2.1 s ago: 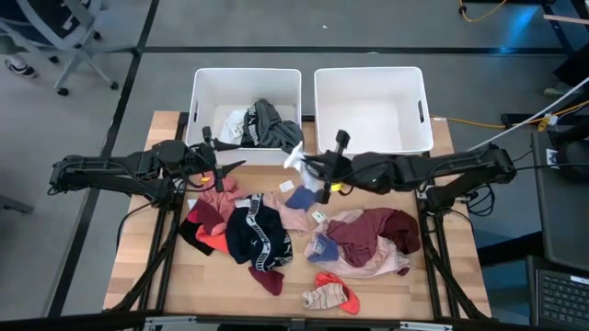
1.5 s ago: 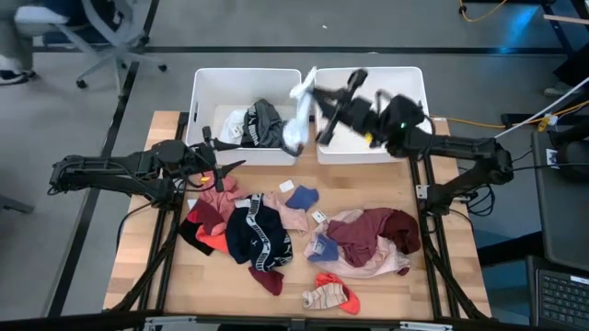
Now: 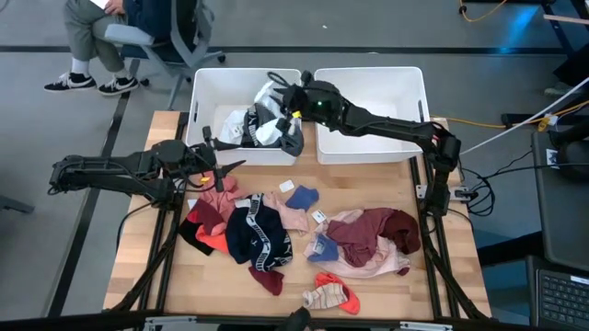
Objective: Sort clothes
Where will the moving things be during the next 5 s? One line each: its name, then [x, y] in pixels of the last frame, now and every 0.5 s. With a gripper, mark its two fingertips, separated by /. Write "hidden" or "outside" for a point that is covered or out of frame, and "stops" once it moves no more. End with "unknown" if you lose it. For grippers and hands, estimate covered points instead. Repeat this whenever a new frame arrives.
robot's right gripper: [271, 96]/[275, 90] [288, 140]/[292, 124] [304, 166]/[308, 153] [295, 159]/[301, 147] [298, 151]/[298, 150] [291, 135]/[292, 134] [277, 113]/[278, 112] [278, 121]/[285, 110] [310, 169]/[314, 150] [339, 217]/[343, 200] [350, 246]/[353, 229]

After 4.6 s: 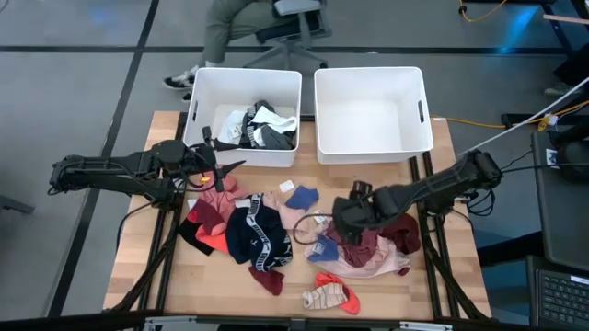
dusty red garment: [359, 234] [359, 234] [359, 234] [358, 234] [352, 215] [347, 181] [359, 118] [367, 99] [358, 130] [354, 136] [352, 139]
robot's right gripper: [344, 225]/[348, 208] [349, 246]/[351, 229] [349, 243]/[350, 230] [350, 235]/[350, 233] [350, 204]/[350, 203] [354, 161]/[355, 160] [377, 73]/[378, 73] [377, 78]/[377, 77] [361, 112]/[361, 112] [356, 119]/[362, 114] [362, 138]/[373, 127]

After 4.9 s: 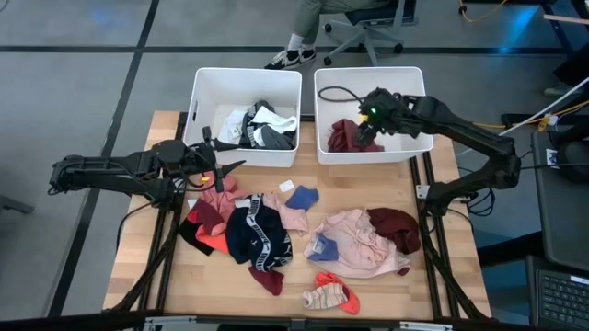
dark maroon garment: [397, 229] [397, 229] [397, 229] [397, 229] [397, 229] [397, 229] [391, 222] [375, 186] [358, 151] [358, 119] [353, 109]
robot's right gripper: [360, 128]/[371, 117] [371, 180]/[381, 168] [393, 218]/[404, 206] [401, 231]/[412, 221] [399, 231]/[405, 224] [399, 230]/[400, 229] [394, 217]/[394, 216] [374, 193]/[375, 193] [371, 150]/[372, 150] [385, 107]/[386, 107] [373, 97]/[374, 96]

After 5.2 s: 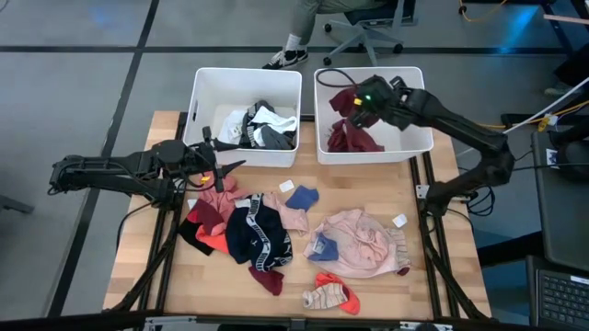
dark maroon garment: [351, 109] [344, 122] [345, 131] stops
light pink garment: [355, 245] [355, 245] [355, 245] [355, 245] [355, 245] [355, 245] [355, 245] [355, 245] [355, 245] [354, 241] [347, 211]
blue sock with tag: [323, 248] [323, 248] [323, 248] [323, 248] [323, 248] [323, 248] [323, 248] [323, 248] [323, 248] [323, 243] [326, 226]
robot's right gripper: [367, 99]/[367, 98] [354, 106]/[355, 105] [348, 119]/[359, 110] [349, 143]/[360, 130] [353, 190]/[362, 174] [363, 222]/[372, 206] [356, 235]/[364, 221] [346, 235]/[353, 222] [349, 230]/[355, 220] [351, 223]/[351, 223] [351, 192]/[352, 191]

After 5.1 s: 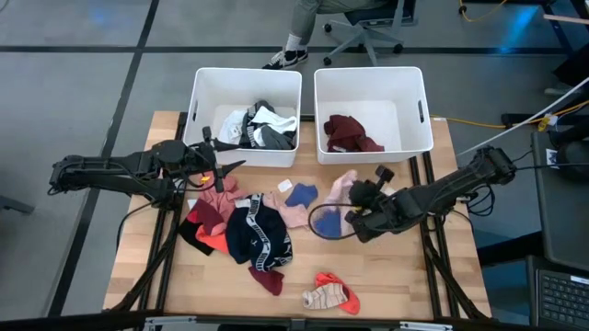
light pink garment: [345, 204] [347, 201] [345, 188] [352, 148] [371, 108] [373, 102] [366, 114] [365, 121] stops
blue sock with tag: [327, 222] [324, 214] stops
robot's right gripper: [352, 184]/[352, 183] [351, 182]/[352, 181] [350, 174]/[350, 173] [363, 129]/[364, 128] [387, 78]/[388, 77] [378, 80]/[379, 79] [367, 99]/[368, 99] [358, 109]/[359, 108] [353, 114]/[363, 105] [358, 151]/[368, 140] [369, 187]/[380, 175]

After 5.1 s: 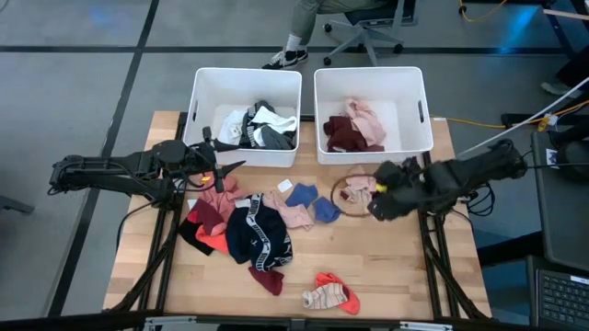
pink sock: [361, 182] [361, 182] [361, 182] [361, 182] [359, 181] [357, 182] [350, 190] [346, 177] [351, 142] [354, 136] [356, 129]
robot's right gripper: [371, 194]/[382, 181] [370, 209]/[380, 198] [371, 199]/[378, 187] [370, 195]/[374, 187] [372, 189]/[374, 185] [367, 186]/[367, 185] [360, 179]/[360, 179] [357, 163]/[357, 163] [371, 124]/[371, 124] [387, 93]/[388, 92] [368, 100]/[369, 100]

